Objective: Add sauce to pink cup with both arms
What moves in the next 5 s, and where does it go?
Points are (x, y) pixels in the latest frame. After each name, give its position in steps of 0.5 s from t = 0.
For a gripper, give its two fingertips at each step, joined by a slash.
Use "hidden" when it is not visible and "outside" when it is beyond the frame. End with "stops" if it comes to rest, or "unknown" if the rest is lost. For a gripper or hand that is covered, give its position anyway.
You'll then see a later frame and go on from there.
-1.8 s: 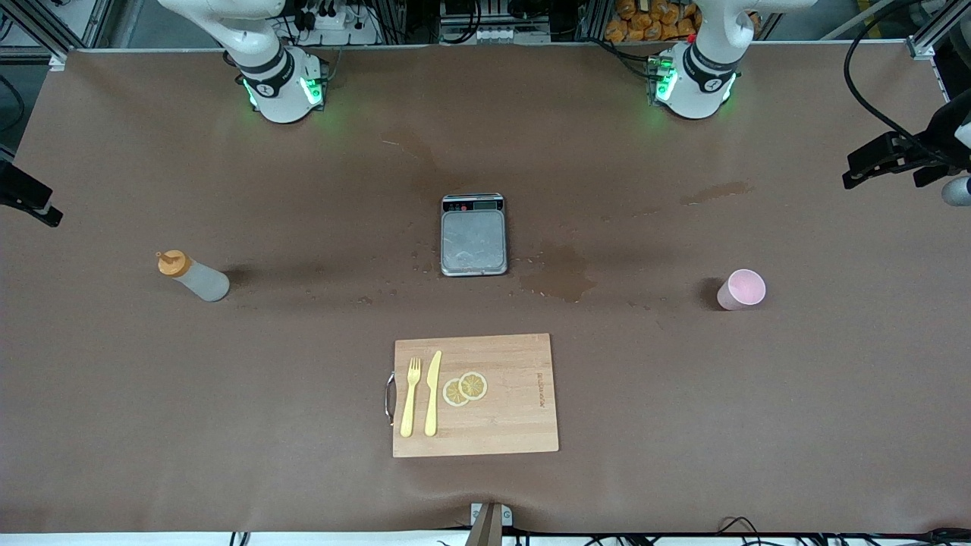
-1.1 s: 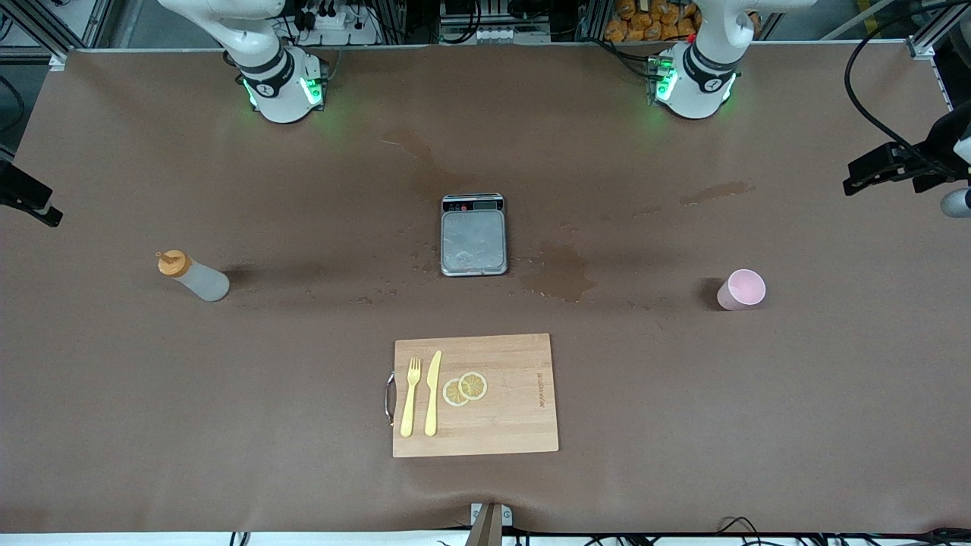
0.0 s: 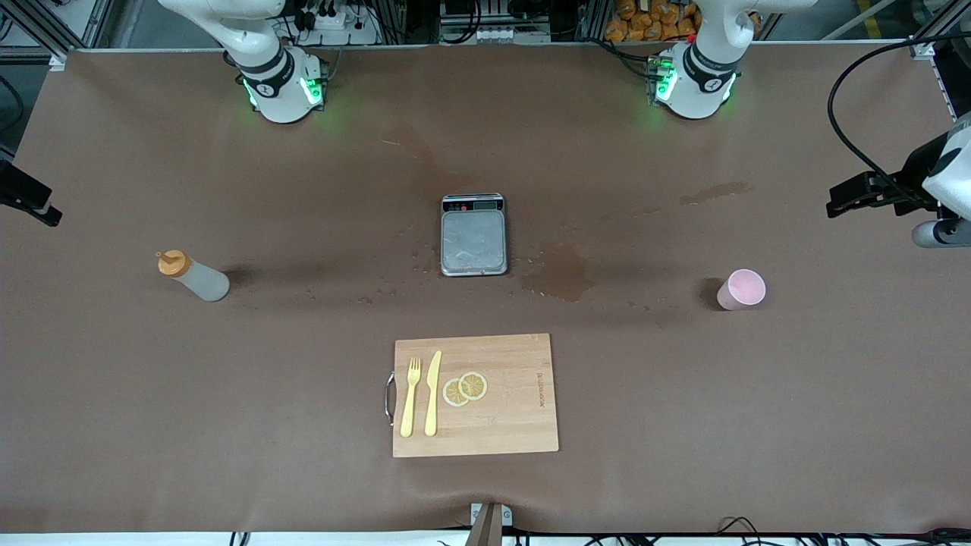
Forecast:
robot's left gripper: (832, 212)/(893, 210) (819, 233)/(878, 230) (807, 245)/(864, 243) (796, 255)/(851, 253) (792, 258)/(845, 256) (791, 260)/(845, 257) (788, 274)/(840, 271) (770, 282)/(817, 279) (754, 287)/(796, 282) (749, 287)/(787, 283) (754, 286)/(771, 284)
robot's right gripper: outside/(55, 221) outside/(55, 210) outside/(55, 208) (11, 203)/(75, 203) (7, 203)/(72, 204) (8, 204)/(74, 205) (6, 204)/(73, 205) outside/(68, 206) stops

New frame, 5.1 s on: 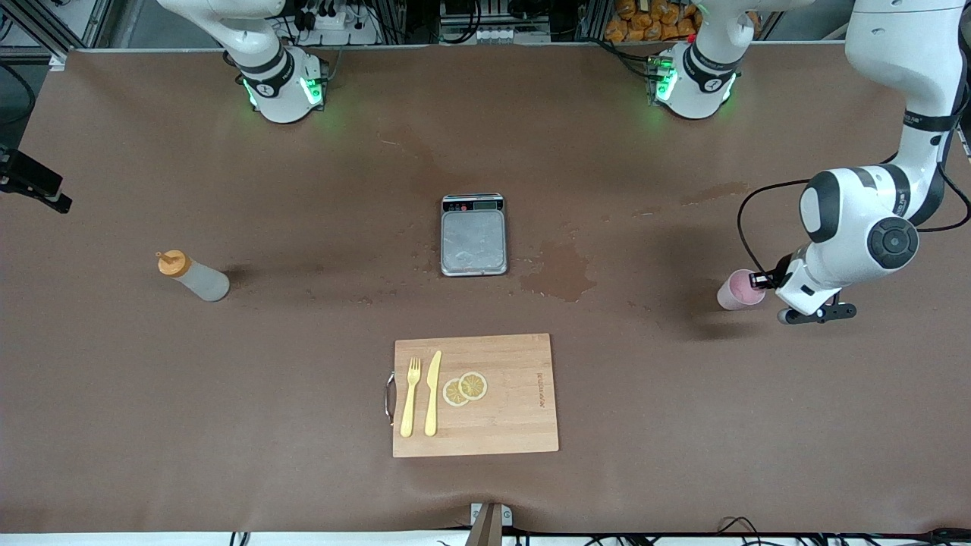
pink cup: (740, 290) (739, 295) (669, 288) (599, 276) (543, 256) (487, 235) (479, 237) (473, 238) stops
robot's left gripper: (755, 286)/(767, 284) (758, 292)/(759, 292) (694, 292)/(696, 292) (616, 271)/(617, 271) (548, 235)/(549, 235) (505, 225)/(506, 225) (494, 224)/(496, 224) (488, 228)/(489, 228) (485, 230)/(487, 230) (476, 232)/(500, 226) (497, 235)/(541, 221)

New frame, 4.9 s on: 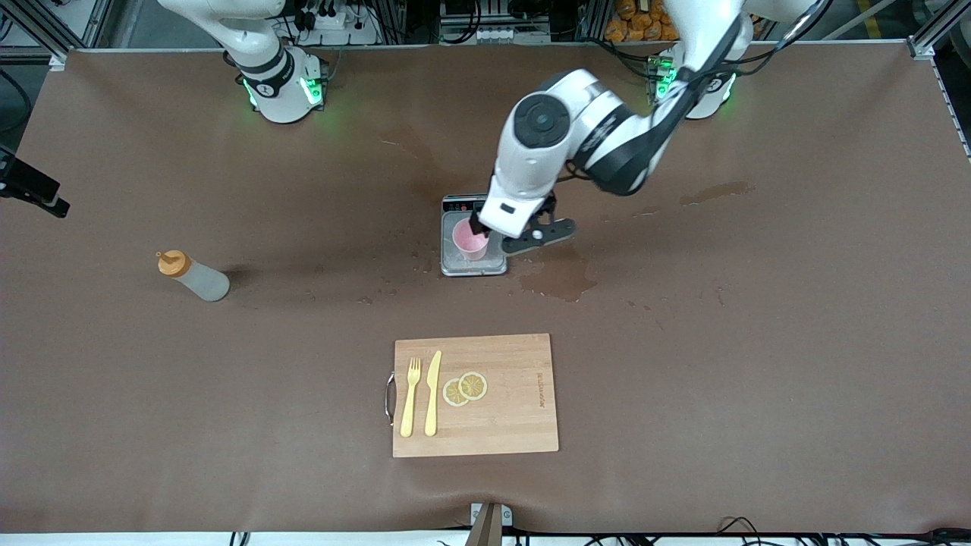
robot's left gripper: (487, 232)/(530, 219) (572, 258)/(619, 240) (672, 287)/(724, 275) (706, 283)/(760, 275) (715, 279)/(770, 272) (721, 269)/(777, 262) (740, 254)/(799, 245) (759, 231)/(820, 219) (815, 216)/(880, 208) (849, 199)/(917, 193) (844, 198)/(911, 192)

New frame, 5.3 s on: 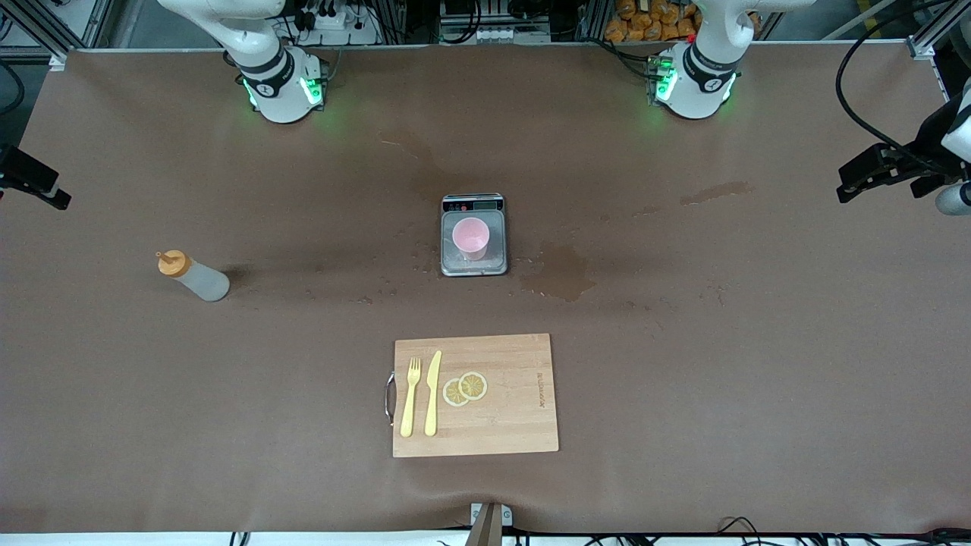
robot's right gripper: (0, 199)/(65, 204) outside/(64, 203) outside/(58, 203) (2, 192)/(65, 197) (2, 192)/(65, 197) (2, 193)/(65, 197) outside/(60, 218) (14, 262)/(58, 278) (94, 269)/(114, 298) (142, 270)/(150, 305) (175, 262)/(180, 298)

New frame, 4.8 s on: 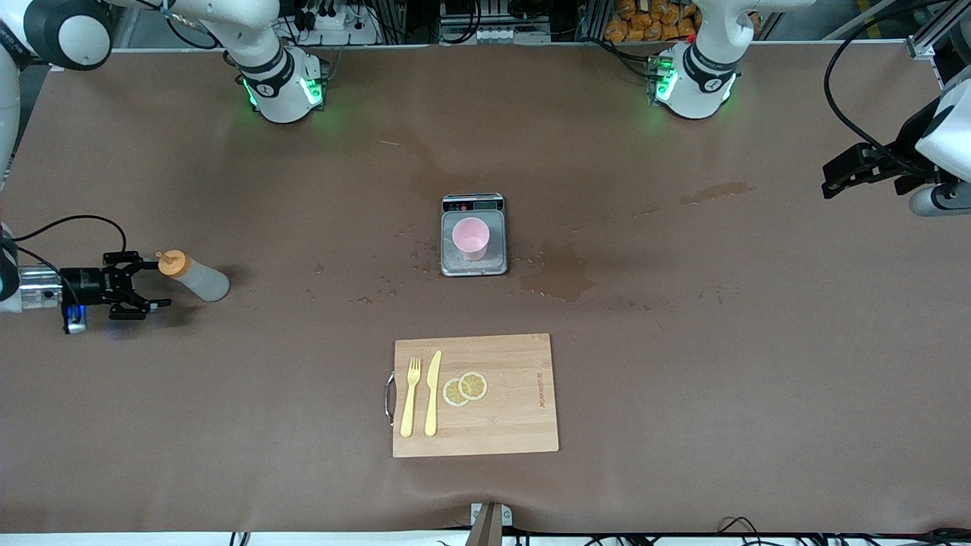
sauce bottle with orange cap: (196, 276) (196, 276) (196, 276) (197, 276) (200, 279) (223, 283) (261, 279) (316, 263) (364, 247) (395, 242) (403, 241)
robot's right gripper: (161, 266)/(166, 301) (183, 259)/(189, 296) (188, 261)/(193, 294) (197, 262)/(202, 290) (204, 269)/(207, 286) (217, 279)/(222, 297) (267, 267)/(276, 285) (313, 250)/(321, 269) (353, 235)/(357, 253) (382, 230)/(384, 248) (387, 229)/(388, 247)

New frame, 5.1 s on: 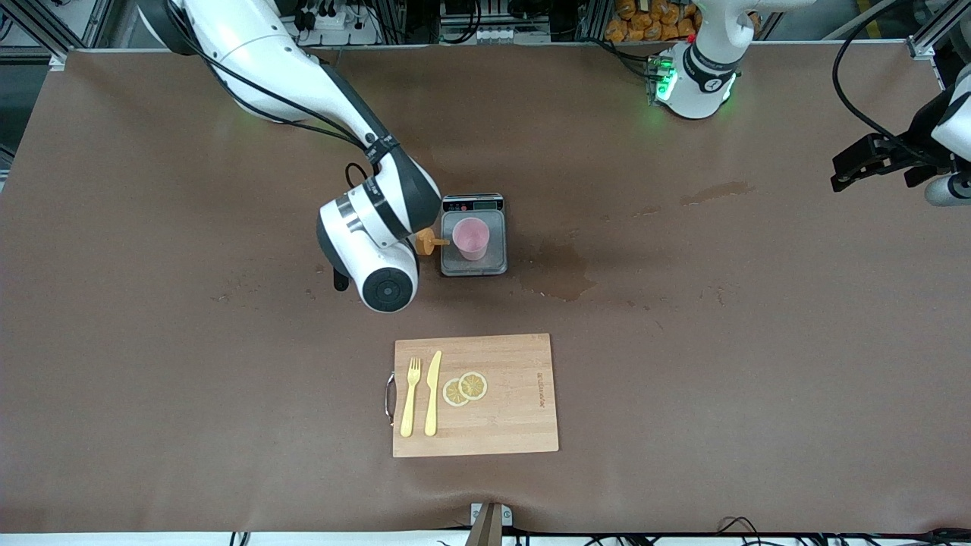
sauce bottle with orange cap: (405, 241) (415, 230) (420, 223) (411, 230) (383, 243) (301, 252) (203, 254) (193, 260) (200, 264) (205, 267) (208, 268)
robot's right gripper: (387, 229)/(387, 247) (390, 219)/(390, 237) (386, 215)/(385, 232) (386, 223)/(385, 239) (372, 233)/(376, 253) (296, 239)/(308, 260) (195, 243)/(209, 262) (185, 248)/(195, 265) (207, 255)/(217, 272) (204, 255)/(216, 276) (180, 250)/(198, 282)

